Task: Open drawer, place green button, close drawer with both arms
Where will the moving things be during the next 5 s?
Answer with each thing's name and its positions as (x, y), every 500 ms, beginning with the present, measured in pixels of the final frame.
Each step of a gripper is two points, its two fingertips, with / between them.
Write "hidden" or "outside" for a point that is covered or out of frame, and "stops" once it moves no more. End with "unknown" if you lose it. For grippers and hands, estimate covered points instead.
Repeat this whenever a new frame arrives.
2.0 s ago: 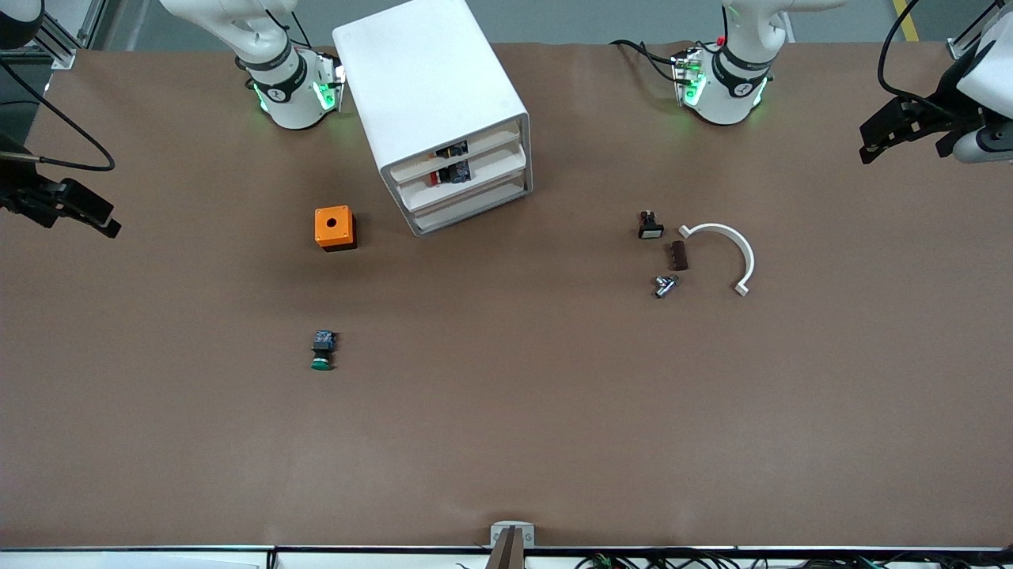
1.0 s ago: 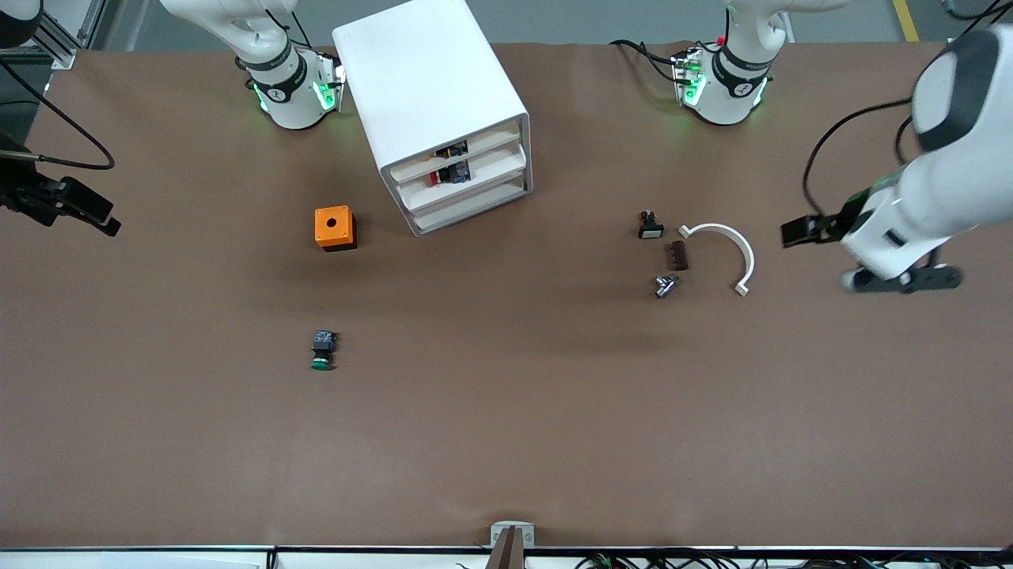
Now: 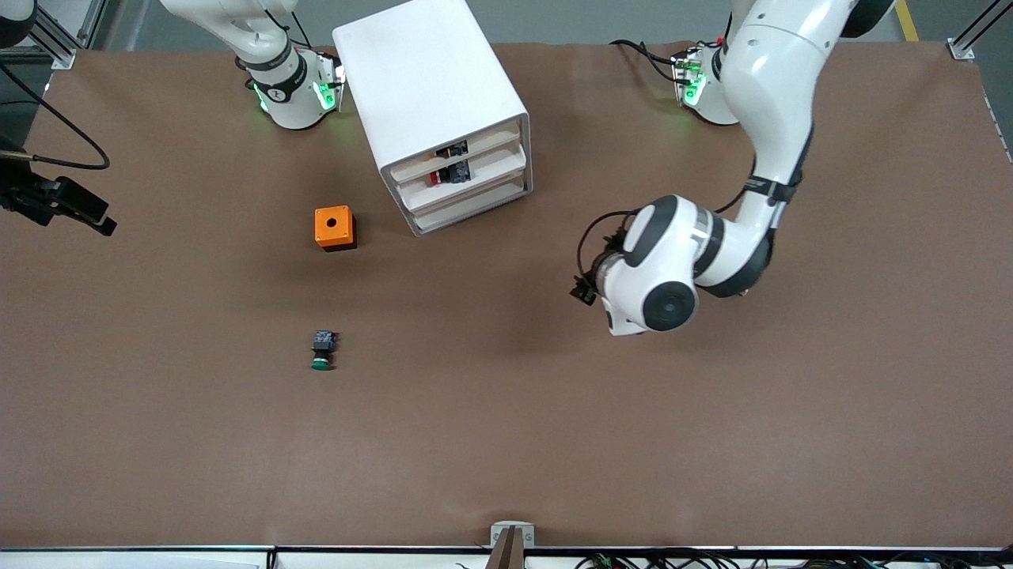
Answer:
green button: (323, 349) (323, 349) (323, 349) (323, 349) (323, 349) (323, 349) (322, 351) (322, 352) (317, 351) (310, 311) (369, 277)
white drawer: (451, 164) (451, 164) (451, 164) (451, 164) (451, 164) (452, 167) (461, 184) (470, 201) (475, 212) stops
robot's left gripper: (580, 278)/(607, 242) (536, 255)/(541, 215) (506, 236)/(504, 201) (502, 217)/(495, 191) (493, 199)/(487, 178) (487, 182)/(485, 177) (496, 201)/(495, 197) (518, 236)/(517, 232) (532, 270)/(527, 244) (567, 313)/(560, 274) (606, 327)/(609, 281)
robot's right gripper: (51, 220)/(110, 230) (94, 239)/(153, 244) (173, 283)/(225, 285) (231, 319)/(279, 320) (279, 336)/(321, 338) (294, 341)/(335, 343) (305, 344)/(344, 346) (316, 347)/(334, 349) (311, 347)/(328, 350) (311, 302)/(327, 312) (380, 265)/(389, 282)

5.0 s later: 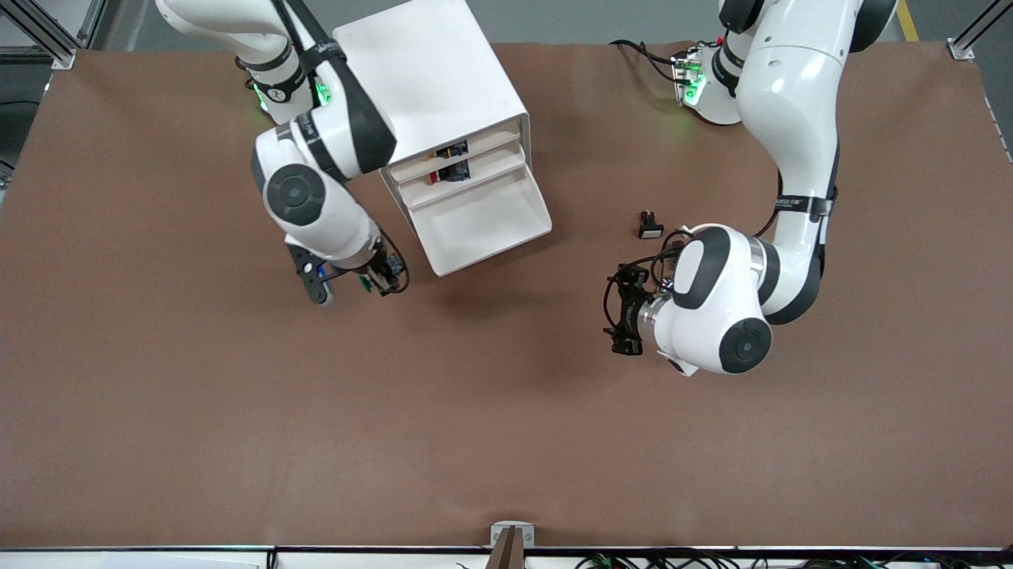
green button: (372, 275) (436, 242) (467, 243) (470, 246) (472, 247) (472, 247) (472, 247) (471, 245) hidden hidden hidden
white drawer: (475, 212) (475, 212) (475, 212) (475, 212) (475, 212) (475, 212) (475, 212) (474, 210) (467, 196) (455, 171) (451, 164)
robot's left gripper: (607, 328)/(610, 281) (618, 339)/(646, 299) (650, 353)/(687, 320) (670, 355)/(710, 325) (658, 353)/(698, 325) (593, 354)/(632, 333) (538, 332)/(574, 311) (494, 287)/(530, 268) (462, 239)/(498, 222) (455, 216)/(491, 201) (451, 210)/(487, 195)
robot's right gripper: (383, 263)/(392, 280) (447, 231)/(451, 249) (476, 234)/(478, 251) (478, 229)/(481, 262) (422, 236)/(432, 281) (292, 262)/(311, 310) (170, 272)/(203, 310) (50, 255)/(101, 271) (16, 221)/(79, 231) (20, 204)/(83, 212) (10, 216)/(73, 225)

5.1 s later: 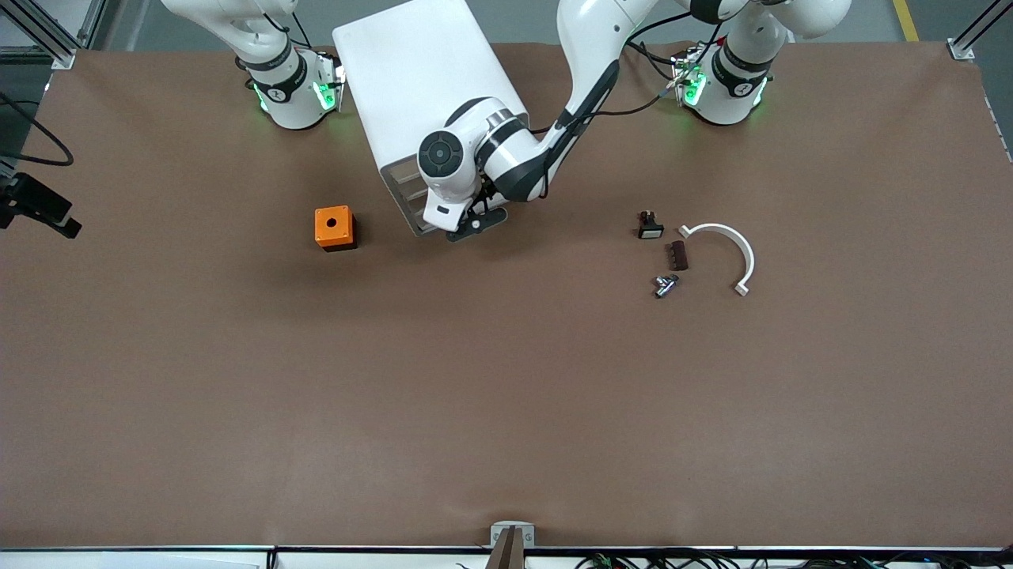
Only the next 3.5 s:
robot's left gripper: (451, 212)/(487, 196) (509, 269)/(548, 242) (623, 281)/(670, 251) (779, 255)/(835, 230) (870, 213)/(933, 195) (885, 182)/(948, 168) (880, 176)/(944, 162) (875, 175)/(940, 162)

